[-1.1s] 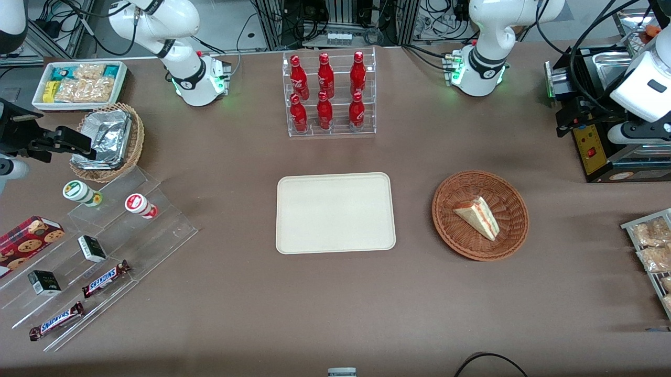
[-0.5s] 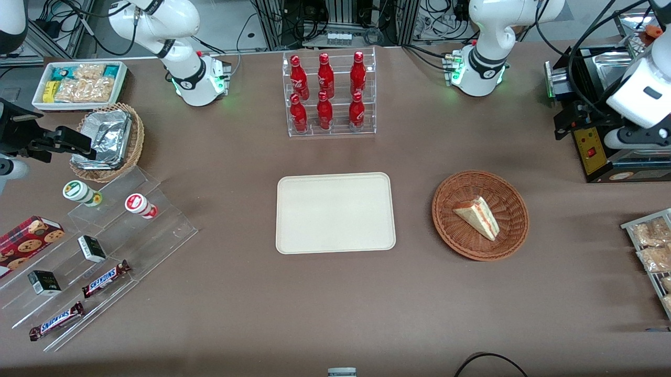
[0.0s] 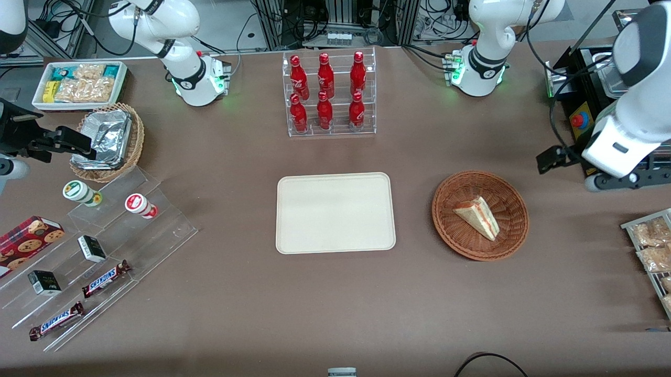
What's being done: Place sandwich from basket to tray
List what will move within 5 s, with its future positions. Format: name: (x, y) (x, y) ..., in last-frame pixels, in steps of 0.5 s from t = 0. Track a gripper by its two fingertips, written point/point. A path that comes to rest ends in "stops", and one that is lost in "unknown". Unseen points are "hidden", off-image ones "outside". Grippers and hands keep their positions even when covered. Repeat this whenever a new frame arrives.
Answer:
triangular sandwich: (478, 217) (478, 217) (478, 217) (478, 217) (478, 217) (478, 219) (472, 219) (465, 217) (415, 218) (370, 220) (346, 216)
gripper: (542, 170)/(582, 166) (520, 198)/(552, 186) (488, 214)/(508, 194) (478, 219)/(494, 197) (472, 223)/(486, 202) (470, 221)/(478, 210) (485, 215)/(490, 209) (469, 209)/(474, 206) (408, 202)/(413, 199) (360, 204)/(365, 203) (342, 201)/(346, 201)

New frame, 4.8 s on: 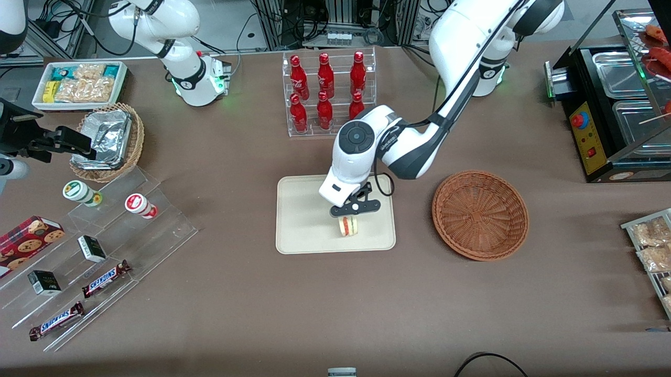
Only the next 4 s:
gripper: (343, 202)/(348, 201) (336, 201)/(341, 201) (333, 200)/(341, 200) (321, 201)/(348, 199) (346, 198)/(380, 192) (436, 186)/(471, 171) (504, 165)/(545, 156) (538, 141)/(582, 139) (570, 135)/(615, 135)

